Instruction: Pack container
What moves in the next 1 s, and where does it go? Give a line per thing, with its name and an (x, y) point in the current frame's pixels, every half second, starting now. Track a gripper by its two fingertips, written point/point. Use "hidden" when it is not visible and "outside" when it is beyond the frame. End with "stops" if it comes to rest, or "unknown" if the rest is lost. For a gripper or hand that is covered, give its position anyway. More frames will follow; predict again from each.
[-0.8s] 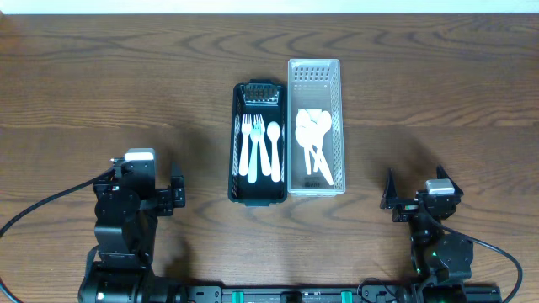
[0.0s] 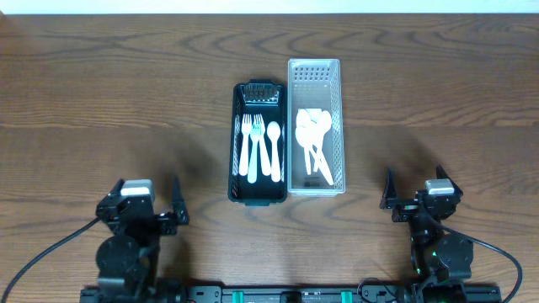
robot's left gripper: (126, 179)/(176, 176) (144, 170)/(189, 168) (153, 171)/(197, 172)

